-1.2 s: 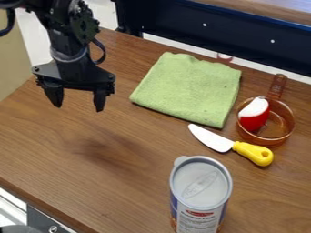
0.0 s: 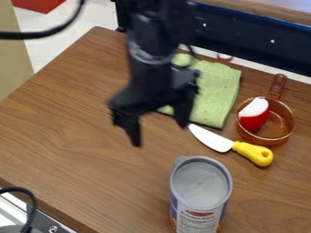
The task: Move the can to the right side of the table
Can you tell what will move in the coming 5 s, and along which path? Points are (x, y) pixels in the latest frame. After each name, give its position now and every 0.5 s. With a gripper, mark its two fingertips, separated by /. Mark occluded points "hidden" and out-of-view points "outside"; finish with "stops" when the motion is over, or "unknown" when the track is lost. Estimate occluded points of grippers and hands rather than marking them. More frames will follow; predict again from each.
can with grey lid: (199, 200) (199, 200) (199, 200) (198, 197) (193, 183) (171, 161) (141, 138) (116, 118) (90, 99) (81, 87) (80, 84)
black robot gripper: (137, 146)/(183, 127) (173, 186)/(220, 163) (209, 226)/(257, 200) (216, 231)/(259, 205) (208, 221)/(245, 190) (185, 196)/(216, 166) (154, 168)/(182, 139) (123, 144)/(153, 120) (92, 122)/(122, 103) (81, 106)/(112, 89) (86, 102)/(120, 86)

